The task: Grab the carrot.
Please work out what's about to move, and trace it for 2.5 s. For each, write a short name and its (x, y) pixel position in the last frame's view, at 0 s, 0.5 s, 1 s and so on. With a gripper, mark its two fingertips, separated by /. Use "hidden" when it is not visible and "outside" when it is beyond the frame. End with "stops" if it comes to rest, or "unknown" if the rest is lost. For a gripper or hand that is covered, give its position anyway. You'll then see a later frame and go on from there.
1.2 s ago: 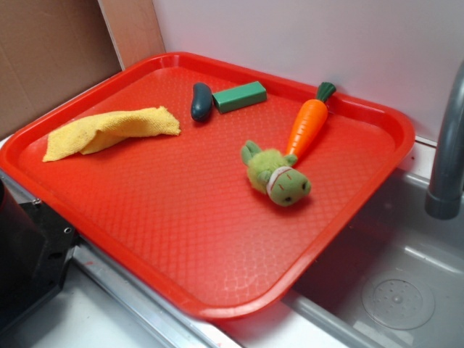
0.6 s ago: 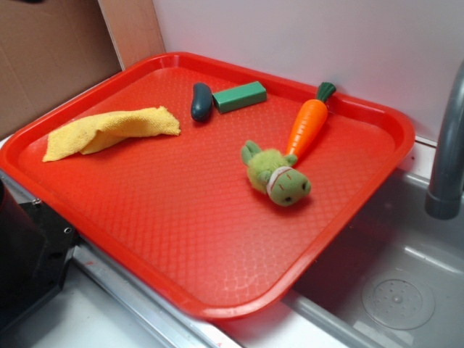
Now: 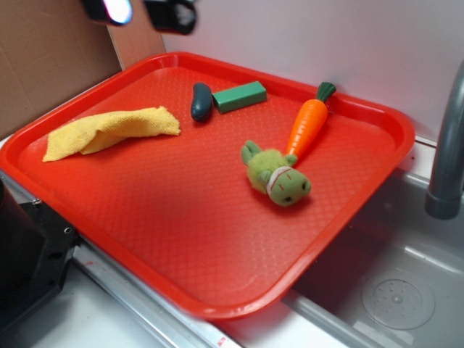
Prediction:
orange toy carrot: (308, 123) (308, 123) (308, 123) (308, 123) (294, 111) (217, 40)
robot's right gripper: (138, 32)/(189, 39) (229, 74)/(284, 80) (282, 113)/(335, 120) (295, 138)/(346, 148) (300, 136)/(336, 145) (220, 41)/(257, 49)

